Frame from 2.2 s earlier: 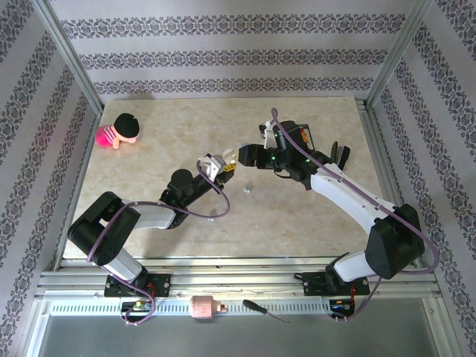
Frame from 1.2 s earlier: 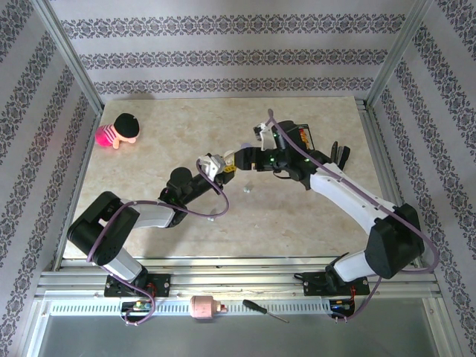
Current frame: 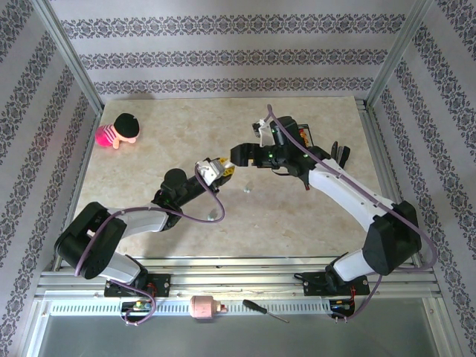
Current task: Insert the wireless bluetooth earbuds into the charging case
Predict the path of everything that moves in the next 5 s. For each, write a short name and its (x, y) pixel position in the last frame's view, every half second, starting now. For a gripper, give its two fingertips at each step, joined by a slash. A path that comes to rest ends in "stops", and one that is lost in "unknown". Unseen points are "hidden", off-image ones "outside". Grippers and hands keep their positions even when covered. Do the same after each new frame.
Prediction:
white round charging case: (229, 164) (231, 178) (233, 187) (234, 184) (248, 170) (261, 162) (262, 163) hidden hidden hidden hidden
mint green charging case: hidden hidden hidden hidden hidden hidden hidden (179, 177) (179, 177) (189, 181) (205, 186)
robot's left gripper: (229, 162)/(232, 166) (232, 177)/(234, 182) (234, 187)/(235, 192) (234, 187)/(235, 193) (223, 169)/(235, 195) (222, 172)/(237, 193) (204, 166)/(226, 180) (158, 173)/(183, 169) (166, 176)/(188, 173) (177, 179)/(191, 178) (208, 186)/(223, 190)
robot's right gripper: (231, 156)/(247, 157) (242, 180)/(250, 159) (240, 194)/(240, 180) (238, 193)/(238, 186) (252, 168)/(254, 164) (259, 167)/(263, 168) (266, 162)/(276, 165) (249, 158)/(264, 156) (243, 164)/(259, 160) (242, 161)/(257, 158) (252, 171)/(266, 164)

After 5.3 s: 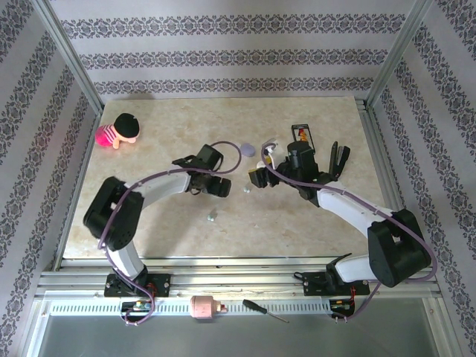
mint green charging case: (216, 190) (216, 190) (216, 190) (223, 187) (231, 182) (235, 184) (233, 187) stops
robot's left gripper: (203, 183)/(224, 189) (161, 186)/(184, 182) (162, 188)/(185, 184) (164, 187)/(186, 182) (179, 181)/(200, 184) (216, 173)/(224, 193) (228, 185)/(229, 201) (231, 186)/(231, 200) stops
robot's right gripper: (250, 172)/(264, 161) (221, 198)/(232, 182) (215, 195)/(223, 184) (214, 193)/(220, 185) (226, 189)/(232, 181) (237, 189)/(241, 180) (235, 193)/(236, 185) (233, 196)/(234, 187) (233, 196)/(235, 187) (232, 195)/(236, 180) (235, 183)/(240, 168)

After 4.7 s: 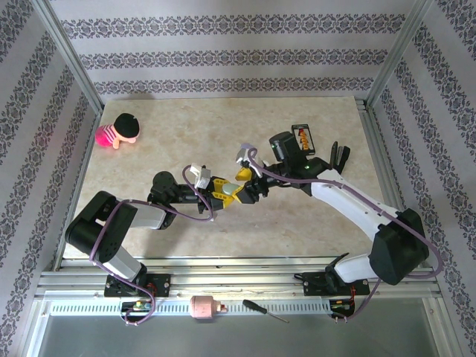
robot's right gripper: (233, 193)/(237, 179) (235, 181)/(241, 167) (237, 182)/(239, 176) (235, 186)/(240, 174) (238, 180)/(242, 171) (236, 179)/(237, 177) (237, 177)/(237, 175) (236, 177)/(236, 176) (236, 178)/(237, 176) (236, 182)/(240, 170) (241, 182)/(251, 161)

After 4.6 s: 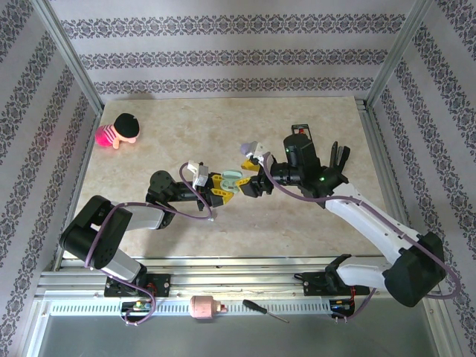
mint green charging case: (231, 181) (229, 180) (226, 180) (223, 182) (219, 185) (218, 186) (212, 184) (197, 177) (187, 170) stops
robot's left gripper: (232, 184)/(232, 192) (232, 183)/(232, 191) (227, 180)/(228, 189) (224, 184)/(225, 192) (221, 186)/(222, 195) (219, 188)/(221, 197) (219, 188)/(220, 197) (201, 180)/(205, 188) (185, 171)/(191, 177) stops
robot's right gripper: (236, 183)/(242, 168) (245, 178)/(257, 156) (258, 166)/(275, 154) (257, 169)/(272, 168) (246, 180)/(256, 177) (246, 186)/(252, 184) (245, 185)/(251, 183) (242, 185)/(249, 182) (239, 188)/(245, 185) stops

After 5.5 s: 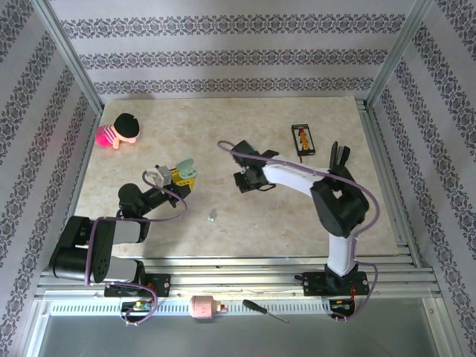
mint green charging case: (186, 169) (196, 172) (205, 170) (215, 167) (217, 166) (219, 165) (220, 166) (220, 167) (221, 167) (207, 158) (179, 147)
mint green earbud: hidden (249, 178) (238, 167) (230, 164) (222, 166) (218, 168) (220, 169) (220, 169) (221, 169) (209, 160) (182, 149)
robot's left gripper: (188, 172)/(192, 178) (197, 174)/(201, 181) (205, 172)/(209, 179) (215, 168)/(220, 176) (218, 164)/(223, 172) (221, 165)/(226, 172) (222, 166)/(227, 173) (222, 166)/(227, 174) (223, 166)/(228, 173) (208, 160)/(214, 166) (179, 150)/(187, 154)
robot's right gripper: (244, 186)/(248, 185) (247, 173)/(249, 174) (239, 162)/(241, 164) (230, 159)/(231, 161) (219, 161)/(221, 163) (219, 164)/(221, 165) (217, 165)/(220, 167) (217, 165)/(222, 167) (218, 163)/(226, 165) (228, 172)/(240, 169) (220, 213)/(232, 206)

